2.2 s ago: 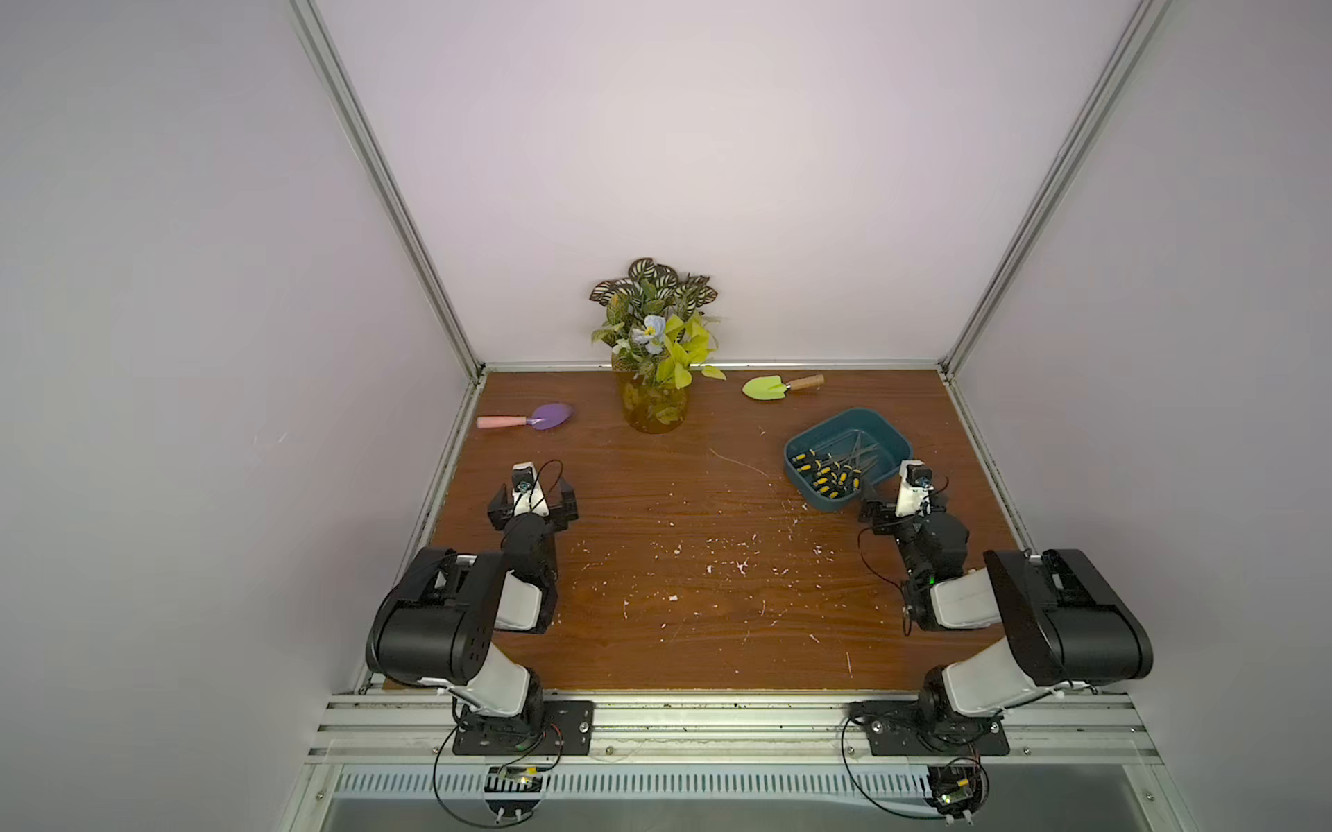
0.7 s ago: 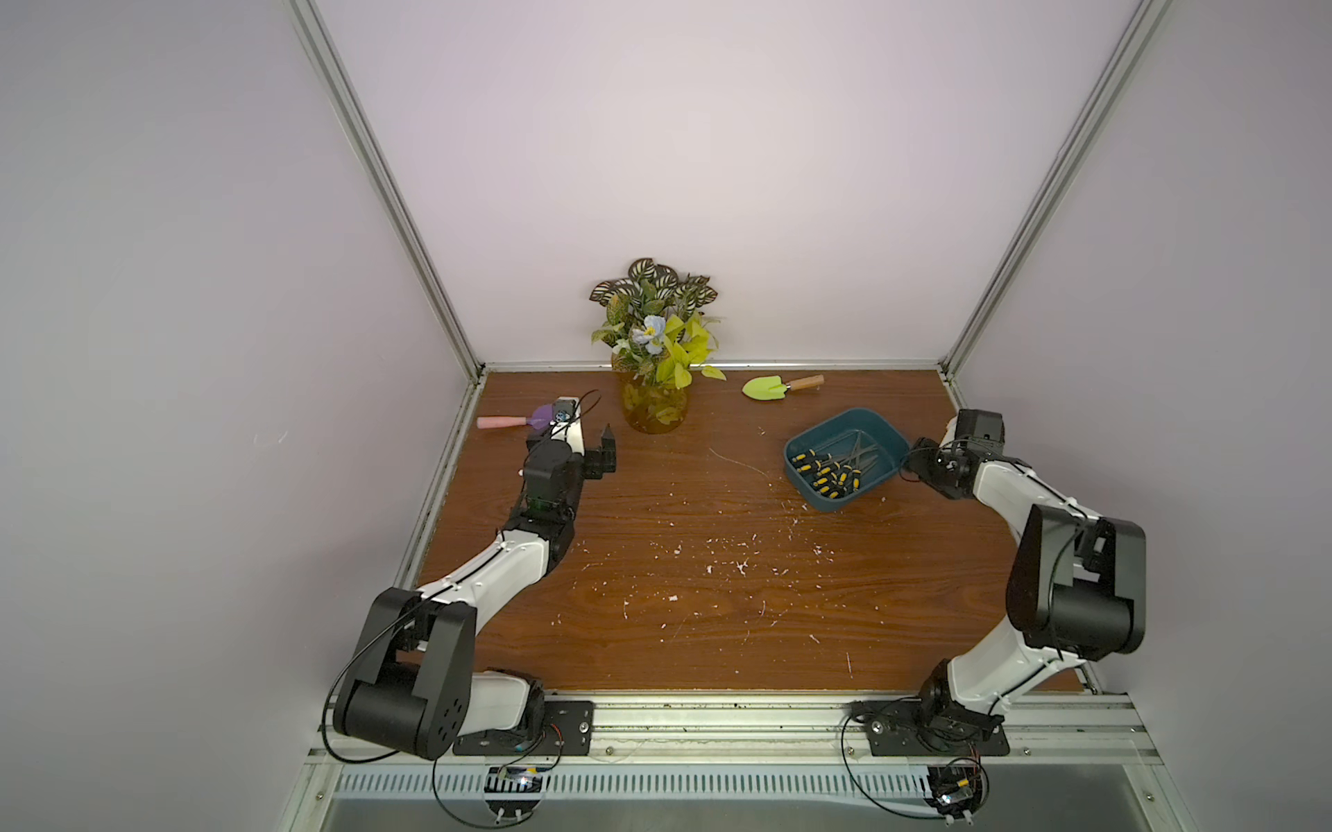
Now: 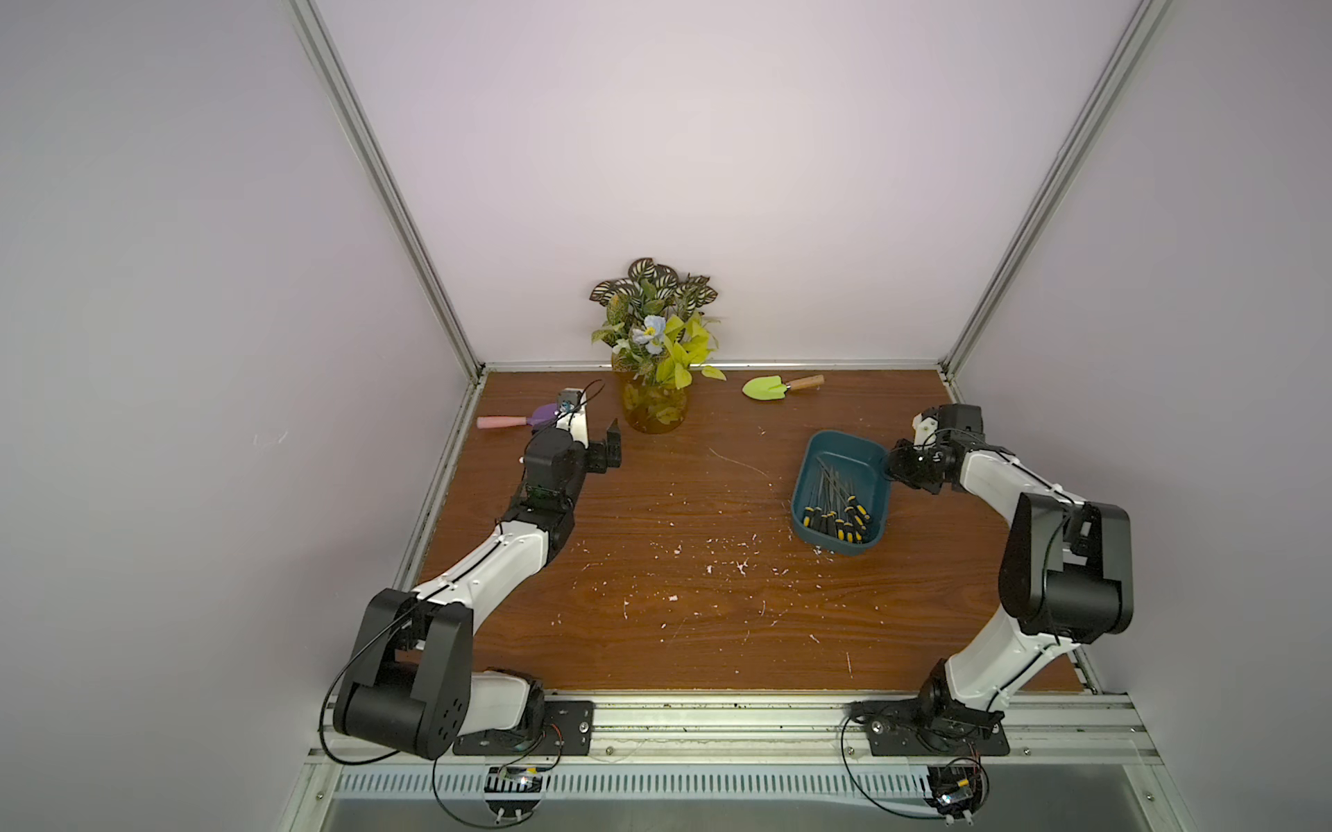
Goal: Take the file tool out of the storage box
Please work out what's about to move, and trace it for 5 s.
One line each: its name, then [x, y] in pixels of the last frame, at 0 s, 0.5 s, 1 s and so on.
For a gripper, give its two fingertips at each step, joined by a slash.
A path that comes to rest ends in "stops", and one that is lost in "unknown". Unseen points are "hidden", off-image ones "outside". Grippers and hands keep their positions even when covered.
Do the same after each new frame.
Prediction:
teal plastic storage box: [841, 491] [800, 510] [760, 528] [760, 528] [760, 528] [761, 529] [765, 532] [770, 533] [758, 521] [712, 499] [647, 483]
file with yellow-black handle: [839, 512] [801, 531] [764, 551] [764, 551] [764, 551] [765, 551] [771, 552] [783, 547] [772, 523] [720, 489] [653, 470]
file with yellow-black handle: [824, 508] [788, 531] [751, 555] [751, 555] [751, 555] [752, 555] [760, 557] [775, 555] [772, 533] [728, 497] [664, 476]
file with yellow-black handle: [847, 499] [805, 516] [764, 532] [764, 532] [764, 532] [764, 532] [768, 533] [772, 531] [754, 518] [703, 497] [643, 487]
file with yellow-black handle: [849, 512] [812, 529] [774, 547] [774, 547] [774, 547] [775, 547] [782, 547] [791, 539] [773, 514] [712, 485] [641, 470]
left gripper: [549, 424]/[616, 420] [632, 452]/[674, 441] [714, 480]/[733, 462] [745, 513]/[764, 502] [764, 524]/[782, 518] [773, 522]/[788, 518] [773, 520]/[785, 516] [766, 511]/[777, 506] [733, 499]/[744, 494] [672, 493]/[683, 493] [616, 493]/[626, 493]
right gripper: [887, 468]/[893, 456] [872, 448]/[873, 433] [858, 428]/[853, 410] [877, 445]/[873, 425] [883, 455]/[878, 435] [880, 460]/[874, 441] [880, 460]/[874, 441] [880, 460]/[874, 441] [872, 461]/[866, 442] [851, 464]/[845, 445] [780, 462]/[774, 443]

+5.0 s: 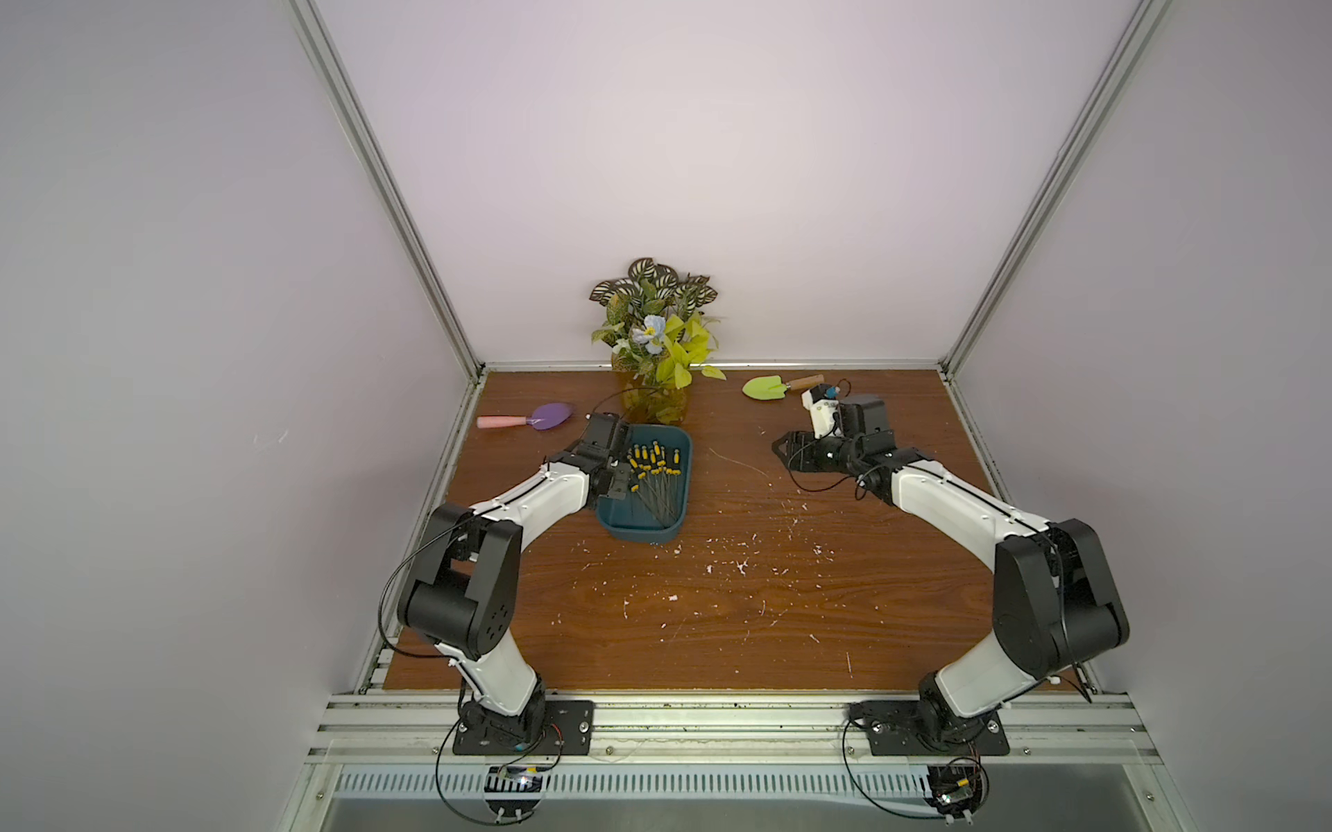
file with yellow-black handle: [653, 470] [649, 470] [645, 470] [646, 470] [647, 470] [656, 471] [697, 476] [720, 480] stops
left gripper: [616, 493]/[626, 493] [595, 478]/[598, 469] [574, 464]/[570, 445] [580, 459]/[577, 439] [585, 455]/[584, 433] [591, 452]/[591, 429] [601, 456]/[600, 433] stops
right gripper: [780, 462]/[774, 443] [715, 454]/[715, 441] [649, 447]/[656, 439] [645, 454]/[653, 447] [640, 461]/[650, 455] [645, 467]/[655, 463] [687, 474]/[696, 470] [710, 478]/[719, 474] [706, 477]/[717, 474] [693, 469]/[704, 466] [648, 456]/[660, 452]

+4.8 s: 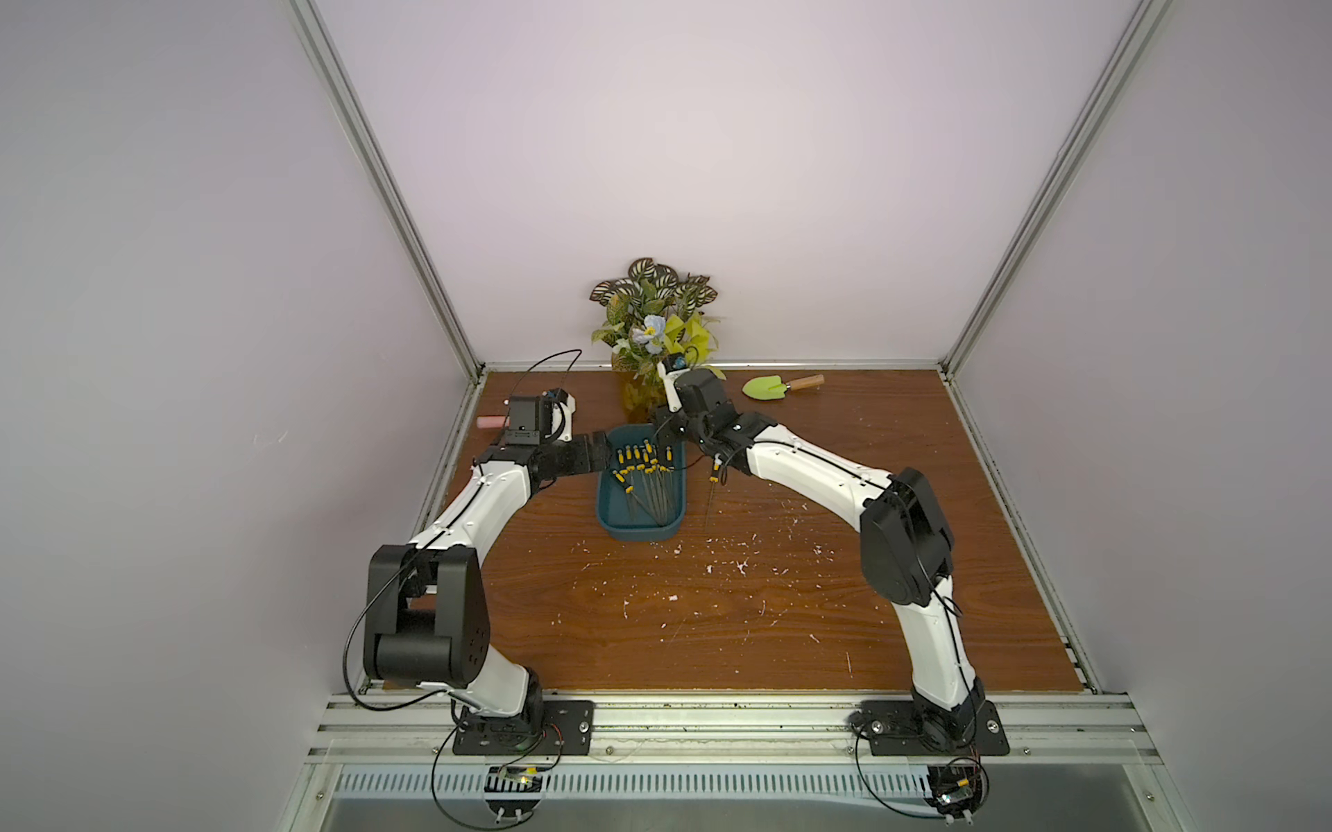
file with yellow-black handle: [658, 476] [658, 476] [658, 476] [658, 476] [668, 475] [718, 482] [753, 489] [734, 495] stops
right gripper: [660, 447]/[670, 443] [631, 470]/[645, 466] [639, 466]/[653, 462] [647, 466]/[657, 462] [657, 465]/[666, 463] [707, 473]/[716, 470] [743, 480]/[751, 478] [721, 481]/[730, 479] [699, 462]/[711, 458] [640, 458]/[651, 450] [619, 489]/[631, 484]

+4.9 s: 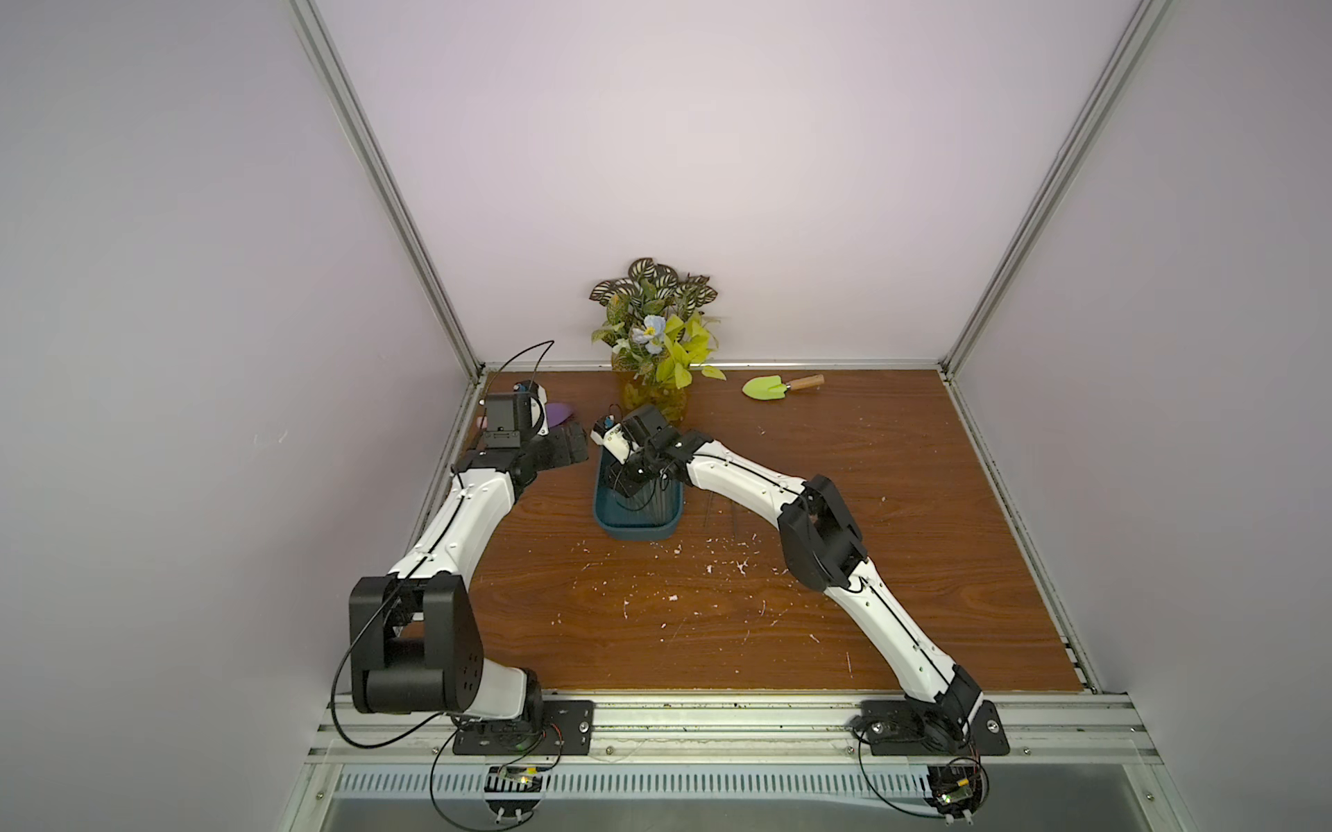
file with yellow-black handle: [635, 491] [635, 491] [635, 491] [635, 491] [663, 466] [752, 465] [756, 480] [751, 488] stops
right gripper: [618, 489]/[631, 485] [621, 489]/[633, 483] [622, 489]/[632, 483] [622, 489]/[631, 485] [650, 459]/[659, 455] [741, 461]/[750, 457] [745, 476]/[754, 474] [742, 481]/[750, 479] [739, 480]/[747, 478] [737, 479]/[749, 477] [670, 450]/[683, 445]

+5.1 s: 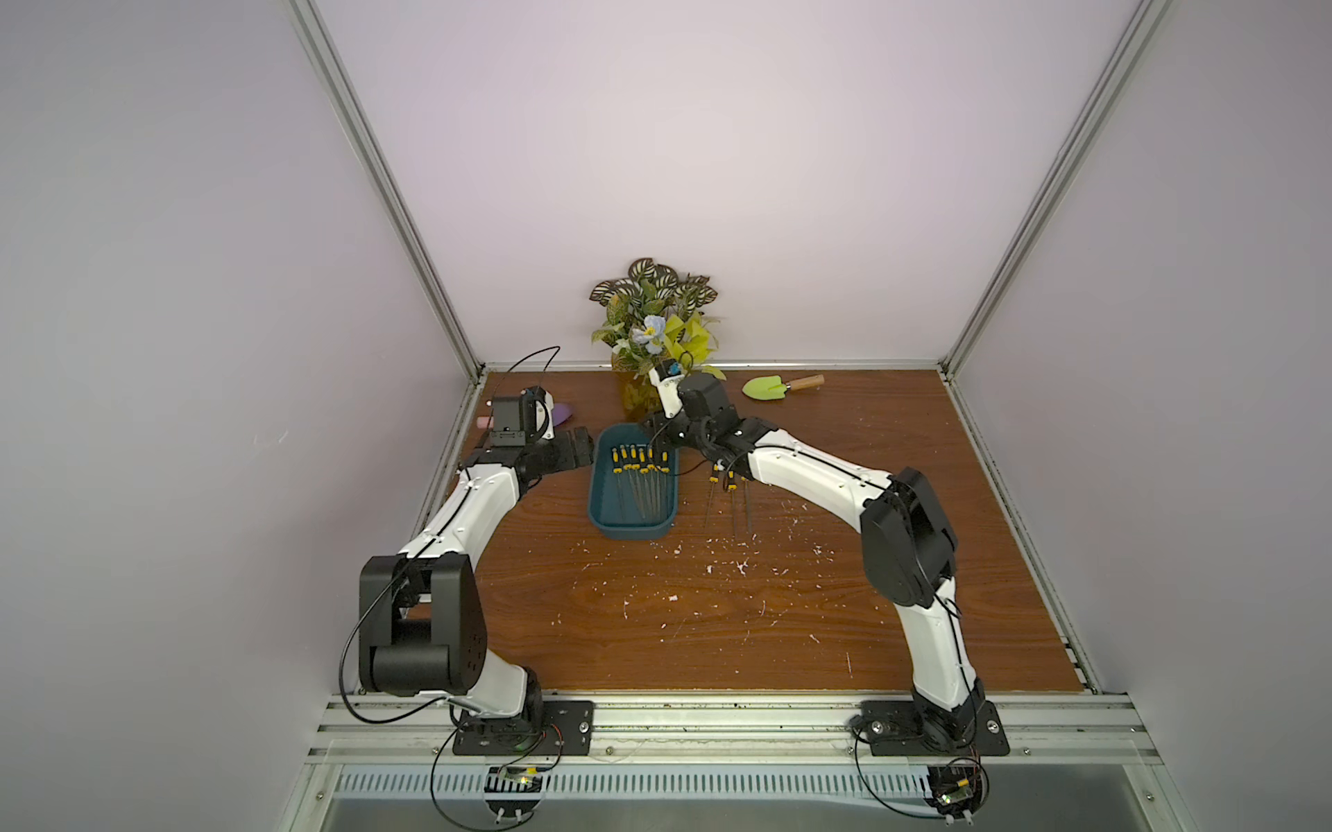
file with yellow-black handle: [626, 474] [626, 474] [626, 474] [626, 474] [626, 474] [626, 472] [616, 450] [658, 453] [765, 472] stops
right gripper: [653, 443]/[666, 437] [636, 459]/[648, 453] [618, 474]/[631, 470] [616, 474]/[629, 470] [618, 471]/[627, 466] [618, 466]/[626, 462] [613, 454]/[621, 450] [654, 457]/[662, 453] [758, 478]/[767, 476] stops

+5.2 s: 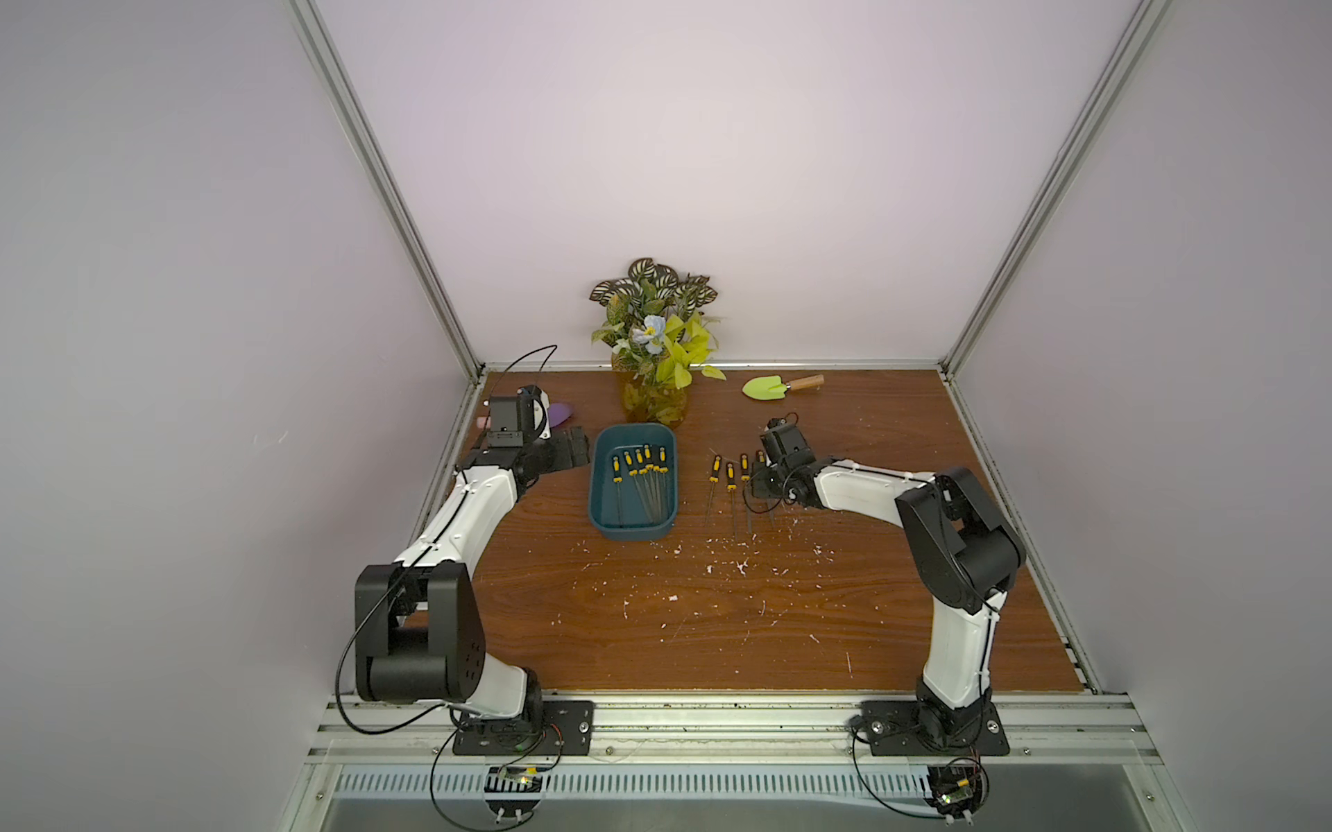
right gripper: [756, 485]/[766, 483] [743, 472]/[758, 470] [675, 469]/[689, 465] [612, 478]/[624, 474] stops

